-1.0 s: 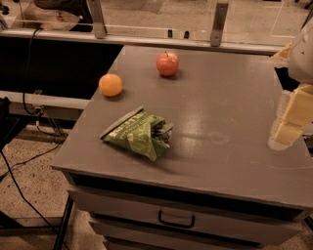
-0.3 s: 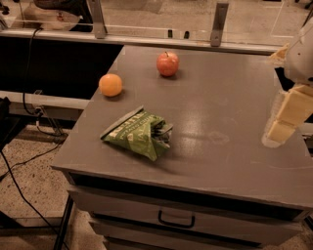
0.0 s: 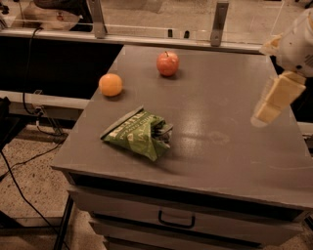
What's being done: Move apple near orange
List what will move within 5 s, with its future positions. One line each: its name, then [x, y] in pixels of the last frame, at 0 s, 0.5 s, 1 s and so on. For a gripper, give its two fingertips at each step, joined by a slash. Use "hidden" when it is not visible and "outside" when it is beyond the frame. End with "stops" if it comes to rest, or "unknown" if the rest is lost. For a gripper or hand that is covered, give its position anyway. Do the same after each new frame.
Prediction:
red apple: [168, 64] [168, 64] [168, 64] [168, 64] [168, 64] [168, 64] [168, 64] [168, 64] [162, 66] stops
robot gripper: [257, 123]/[261, 50] [230, 87]/[243, 24] [210, 68]/[229, 17] [194, 57]/[216, 18] [187, 57]/[210, 22] [177, 65]/[204, 33] [164, 72]/[191, 41] [157, 75]/[180, 48] [153, 74]/[163, 57] stops

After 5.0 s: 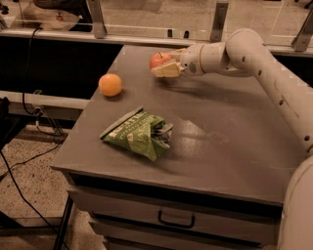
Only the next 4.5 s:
red apple: [161, 64] [160, 66] [154, 73] [149, 77] [144, 80] [142, 83] [141, 84] stops
robot gripper: [154, 72]/[162, 55] [153, 75]/[160, 57] [147, 82]/[155, 64] [142, 86]/[150, 67] [138, 89]/[145, 69] [136, 92]/[143, 72] [134, 94]/[142, 73] [134, 96]/[142, 72] [136, 101]/[148, 67] [145, 97]/[161, 60]

